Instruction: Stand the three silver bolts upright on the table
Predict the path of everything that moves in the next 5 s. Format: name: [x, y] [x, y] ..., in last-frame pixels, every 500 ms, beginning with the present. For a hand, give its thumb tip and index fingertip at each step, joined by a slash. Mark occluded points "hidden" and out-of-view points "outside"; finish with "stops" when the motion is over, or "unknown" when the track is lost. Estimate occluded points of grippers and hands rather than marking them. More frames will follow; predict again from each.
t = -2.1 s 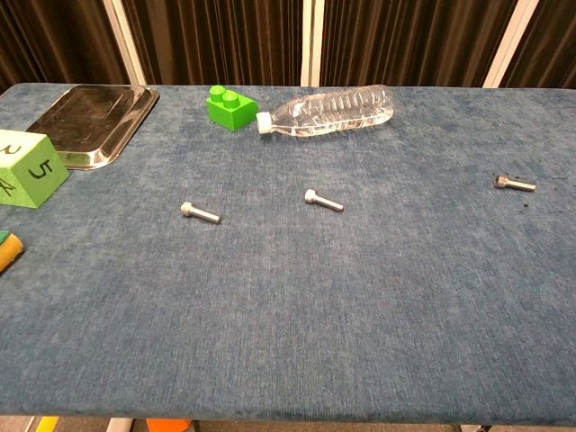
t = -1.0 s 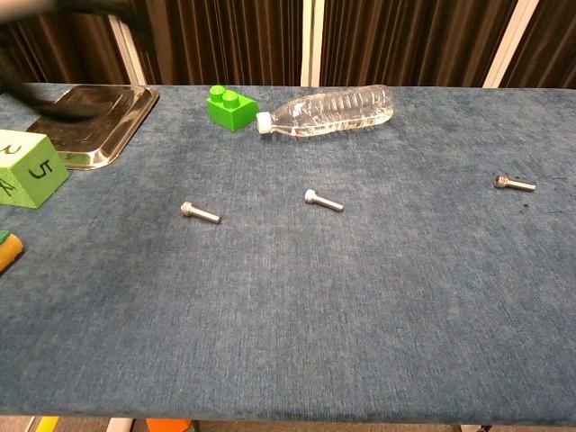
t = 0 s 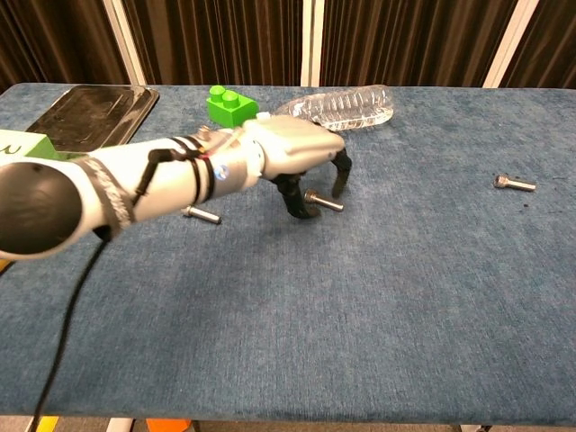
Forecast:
silver bolt: [323, 201] [323, 201] [323, 200] [324, 197] [324, 192] [320, 192] stops
left robot hand: [319, 212]/[335, 196] [335, 211]/[344, 198] [338, 212]/[343, 201] [338, 204]/[340, 198] [332, 186]/[335, 182] [323, 183]/[327, 179] [319, 184]/[329, 177] [260, 176]/[276, 159] [195, 196]/[213, 177] [209, 220]/[221, 205] [213, 224]/[219, 214]

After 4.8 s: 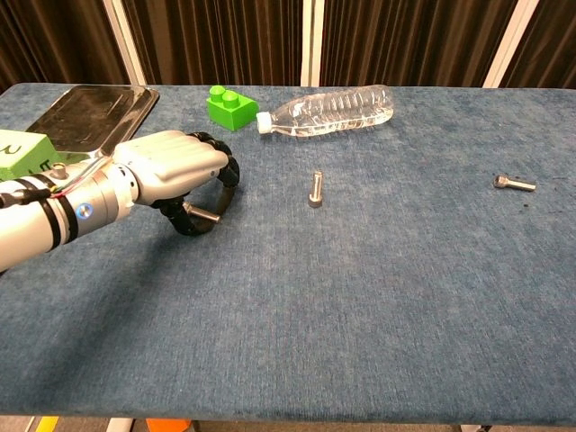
silver bolt: [200, 212] [202, 213] [211, 212] [220, 204] [211, 201] stops
left robot hand: [212, 224]/[219, 213] [216, 224]/[220, 214] [222, 217]/[227, 210] [226, 199]/[231, 193] [216, 199]/[224, 192] [201, 180]/[221, 153] outside outside outside outside outside
right robot hand: outside outside outside outside outside outside outside [574, 174]/[559, 152] [547, 181]/[538, 165] [526, 189]/[522, 178] [526, 188]/[523, 179]

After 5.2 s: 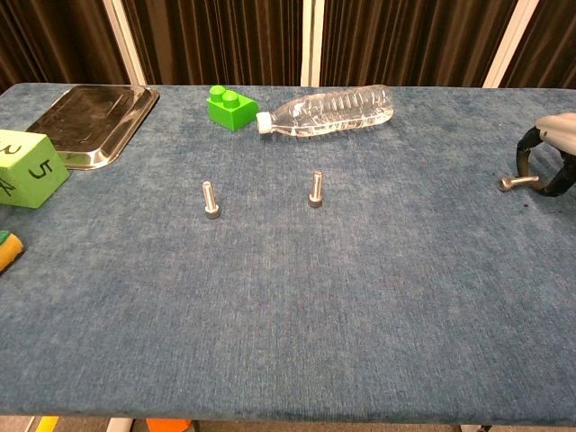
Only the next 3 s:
silver bolt: [517, 182] [531, 159] [527, 165] [527, 171] stops
right robot hand: [528, 184]/[524, 177] [539, 152]/[532, 149] [535, 158]/[528, 155] [535, 161]/[526, 157] [542, 165]/[524, 141] [547, 167]/[519, 119] outside

